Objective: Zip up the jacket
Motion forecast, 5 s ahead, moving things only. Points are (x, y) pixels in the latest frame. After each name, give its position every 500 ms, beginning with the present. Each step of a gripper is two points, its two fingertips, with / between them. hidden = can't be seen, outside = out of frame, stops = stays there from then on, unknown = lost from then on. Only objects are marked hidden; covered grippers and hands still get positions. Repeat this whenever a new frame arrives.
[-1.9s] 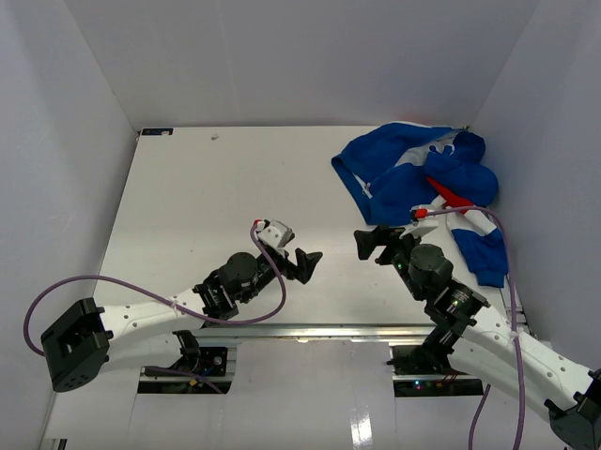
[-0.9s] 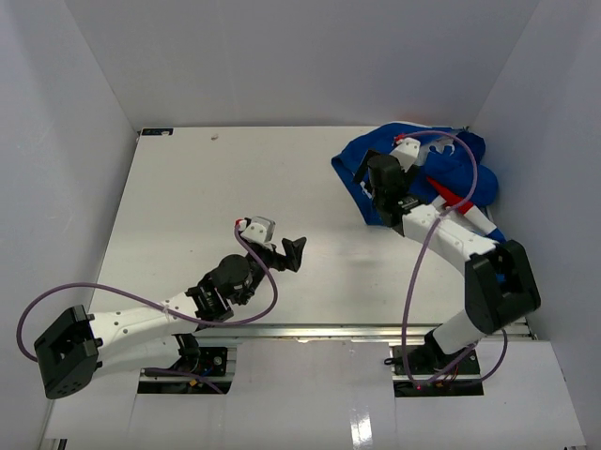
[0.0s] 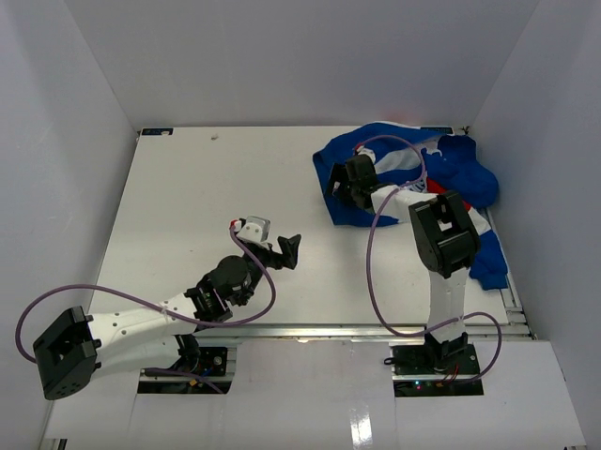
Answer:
blue, white and red hooded jacket: (419, 191) (373, 219) (369, 232) (369, 233) (360, 230) (339, 219) (345, 218) stops
robot's left gripper: (268, 224)/(299, 233) (254, 225)/(285, 231) (267, 224)/(296, 229) (247, 234)/(273, 232) (257, 240)/(257, 240) (241, 259)/(257, 253) (281, 236)/(293, 238) (297, 245)/(308, 248) (302, 250)/(313, 254) (310, 253)/(316, 255) (312, 255)/(319, 258)
robot's right gripper: (325, 193)/(349, 199) (278, 274)/(301, 264) (315, 264)/(342, 263) (350, 269)/(375, 279) (358, 248)/(380, 256) (346, 214)/(367, 216) (324, 262)/(340, 258) (326, 276)/(341, 272) (331, 276)/(344, 273) stops

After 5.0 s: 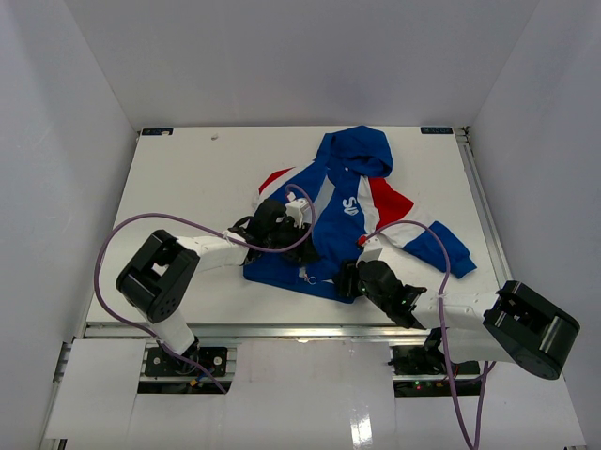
robot's left gripper: (312, 255)/(319, 258) (311, 258)/(317, 260) (313, 261)/(315, 262) (327, 256)/(327, 256) (331, 255)/(331, 255) (332, 256)/(332, 256) (331, 259)/(331, 259) (331, 261)/(331, 261) stops
robot's right gripper: (333, 277)/(347, 273) (333, 277)/(347, 273) (333, 277)/(347, 273) (332, 265)/(349, 261) (333, 269)/(344, 261) (327, 275)/(334, 268) (324, 277)/(330, 269) (323, 279)/(328, 270) (326, 277)/(331, 268) (323, 278)/(327, 270) (323, 277)/(327, 270)

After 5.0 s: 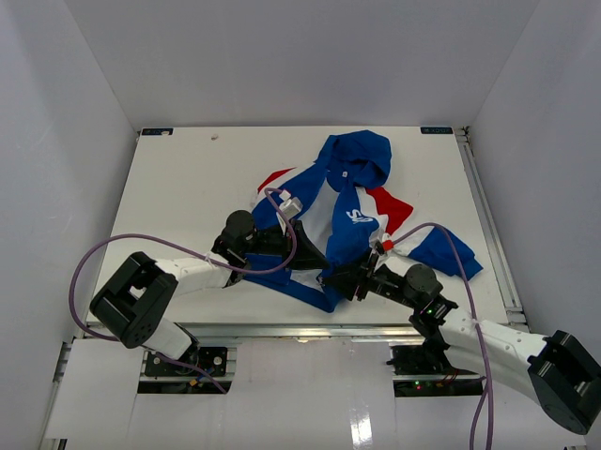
robot's left gripper: (330, 265)/(330, 265) (330, 265)/(330, 265) (330, 265)/(330, 265) (325, 256)/(326, 262) (295, 251)/(304, 255) (273, 273)/(286, 277) (275, 271)/(287, 275) (285, 273)/(285, 273) (286, 271)/(286, 271) (288, 265)/(288, 265) (308, 251)/(308, 251)

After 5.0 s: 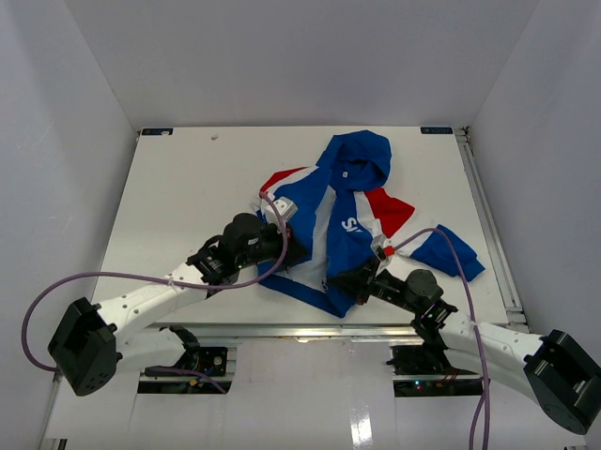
blue, white and red hooded jacket: (354, 226) (357, 233) (355, 238) (354, 241) stops
robot's left gripper: (309, 251)/(309, 251) (312, 260)/(312, 260) (314, 265)/(314, 265) (315, 270)/(315, 270) (317, 271)/(317, 271) (316, 270)/(316, 270) (315, 271)/(315, 271) (311, 269)/(311, 269) (306, 265)/(306, 265) stops

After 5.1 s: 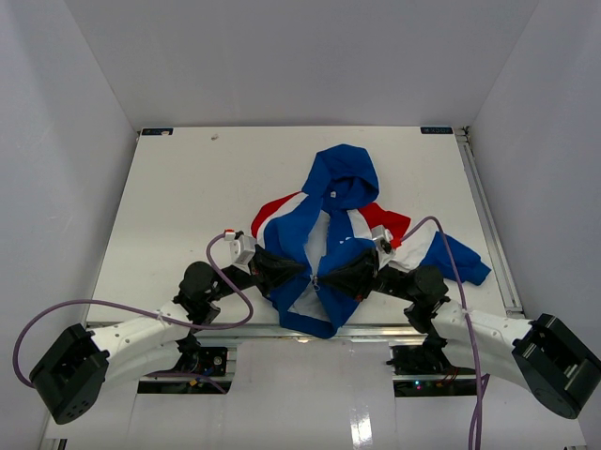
robot's left gripper: (305, 265)/(305, 265) (306, 265)/(306, 265) (306, 267)/(306, 267) (307, 269)/(307, 269) (305, 264)/(305, 264) (297, 252)/(297, 252) (296, 249)/(296, 249) (296, 250)/(296, 250) (298, 252)/(298, 252) (301, 255)/(301, 255) (301, 257)/(301, 257)
robot's right gripper: (318, 277)/(318, 277) (317, 278)/(317, 278) (317, 277)/(317, 277) (317, 276)/(317, 276) (316, 272)/(316, 272) (316, 270)/(316, 270) (315, 267)/(315, 267) (312, 264)/(312, 264) stops

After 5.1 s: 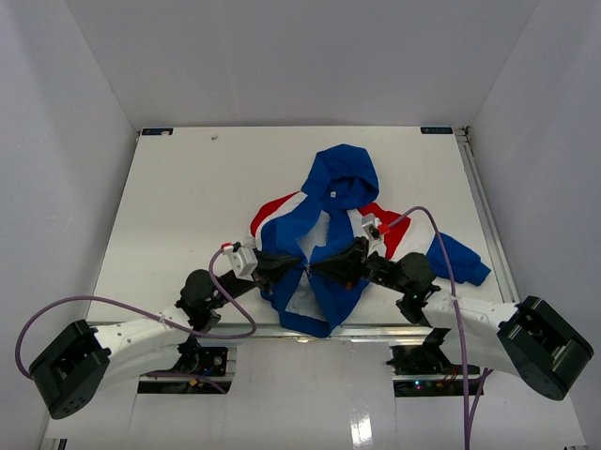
robot's left gripper: (301, 257)/(301, 257) (300, 258)/(300, 258) (299, 259)/(299, 259) (299, 259)/(299, 259) (300, 260)/(300, 260) (299, 260)/(299, 260) (300, 261)/(300, 261) (301, 262)/(301, 262) (303, 267)/(303, 267) (306, 272)/(306, 272) (304, 267)/(308, 279)

